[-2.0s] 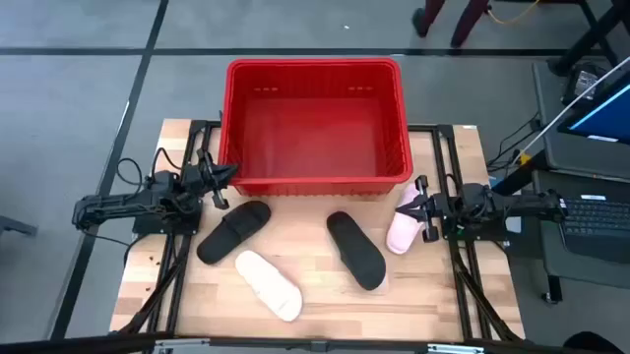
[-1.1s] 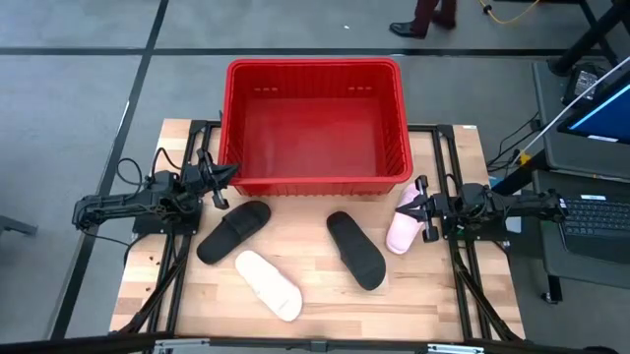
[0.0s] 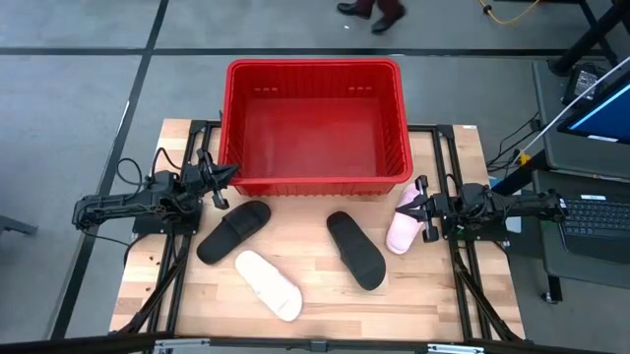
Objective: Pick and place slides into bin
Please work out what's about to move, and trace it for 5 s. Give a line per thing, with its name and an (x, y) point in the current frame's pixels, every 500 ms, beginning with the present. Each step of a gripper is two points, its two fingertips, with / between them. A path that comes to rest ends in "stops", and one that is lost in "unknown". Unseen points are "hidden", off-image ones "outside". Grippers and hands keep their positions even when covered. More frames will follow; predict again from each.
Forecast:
robot's left gripper: (241, 166)/(241, 166) (241, 166)/(241, 166) (241, 166)/(241, 166) (241, 166)/(241, 166) (241, 166)/(241, 166) (241, 166)/(241, 166) (241, 166)/(241, 166) (241, 166)/(241, 166) (241, 166)/(241, 166) (240, 179)/(240, 179) (243, 185)/(243, 185)

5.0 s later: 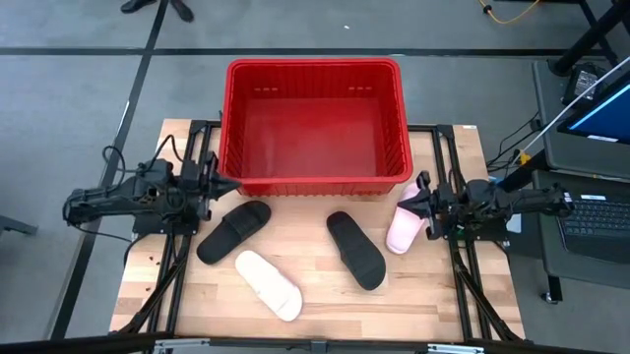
robot's left gripper: (243, 185)/(243, 185) (251, 192)/(251, 192) (260, 217)/(260, 217) (250, 236)/(250, 236) (244, 253)/(244, 253) (245, 252)/(245, 252) (251, 240)/(250, 244) (248, 225)/(248, 236) (243, 226)/(241, 237) (231, 219)/(229, 229) (232, 215)/(231, 224)
robot's right gripper: (398, 204)/(398, 204) (386, 207)/(386, 207) (372, 228)/(372, 228) (374, 231)/(374, 230) (374, 233)/(374, 232) (374, 233)/(374, 232) (374, 233)/(374, 232) (374, 233)/(374, 232) (373, 229)/(373, 229) (370, 223)/(370, 223) (370, 223)/(370, 223)

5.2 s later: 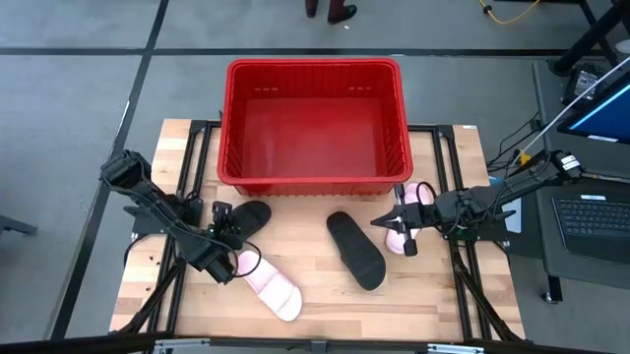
black slide sandal: (233, 232) (234, 234) (234, 235) (234, 237) (247, 250) (262, 226) (273, 189) (271, 134) (266, 111) (271, 116) (268, 119)
robot's left gripper: (234, 215)/(233, 224) (237, 219)/(237, 222) (240, 230)/(240, 230) (236, 224)/(236, 224) (247, 234)/(247, 234) (259, 219)/(259, 220) (268, 177)/(268, 177) (262, 115)/(262, 115) (253, 92)/(254, 92) (266, 100)/(266, 100) (263, 104)/(264, 105)
robot's right gripper: (370, 223)/(370, 223) (370, 223)/(370, 223) (370, 223)/(370, 223) (370, 223)/(370, 223) (370, 223)/(370, 223) (371, 224)/(371, 224) (370, 222)/(370, 222) (374, 199)/(374, 199) stops

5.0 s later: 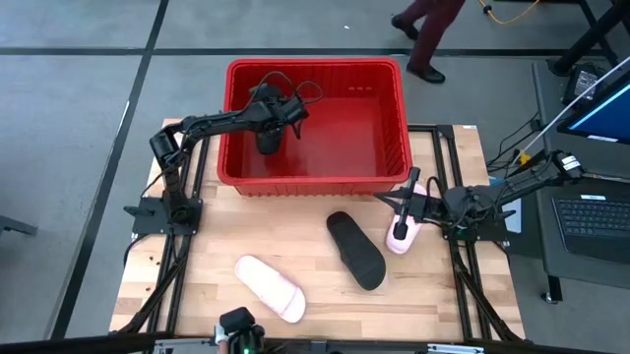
black slide sandal: (268, 119) (264, 122) (262, 128) (260, 127) (259, 129) stops
robot's left gripper: (263, 104)/(264, 105) (257, 109)/(257, 109) (260, 114)/(260, 114) (258, 113)/(258, 113) (256, 115)/(256, 116) (254, 120)/(254, 120) (254, 120)/(254, 120) (258, 120)/(258, 120) stops

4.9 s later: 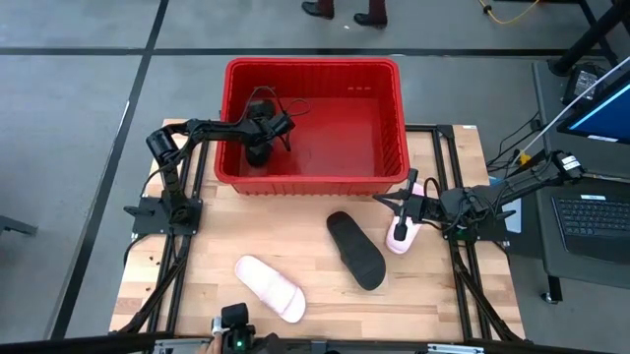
robot's left gripper: (259, 122)/(259, 122) (260, 123)/(260, 123) (260, 123)/(260, 124) (258, 125)/(258, 126) (260, 126)/(260, 126) (260, 126)/(260, 127) (260, 127)/(260, 127) (262, 127)/(262, 133) (264, 129)/(264, 136) (259, 125)/(259, 132) (253, 111)/(255, 116)

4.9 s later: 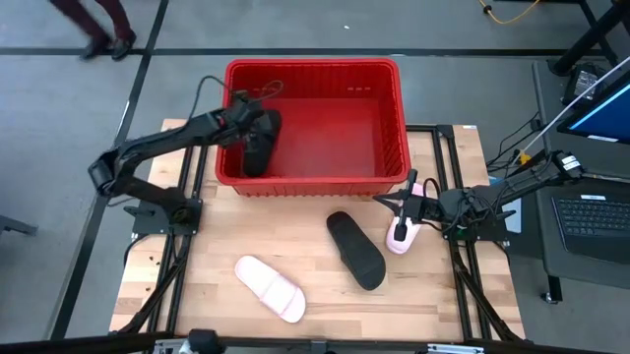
robot's left gripper: (255, 113)/(256, 119) (253, 109)/(253, 109) (260, 116)/(260, 116) (264, 116)/(264, 116) (269, 121)/(269, 121) (271, 121)/(271, 121) (286, 141)/(286, 141) (284, 195)/(284, 195) (276, 230)/(276, 230) (275, 235)/(275, 235) (275, 235)/(275, 235)
robot's right gripper: (372, 197)/(372, 196) (372, 190)/(372, 188) (375, 163)/(376, 162) (377, 158)/(377, 158) (381, 177)/(381, 177) (376, 207)/(376, 206) (381, 253)/(381, 253) (388, 290)/(388, 290) (385, 318)/(385, 318) (389, 311)/(389, 306) (390, 312)/(391, 298)

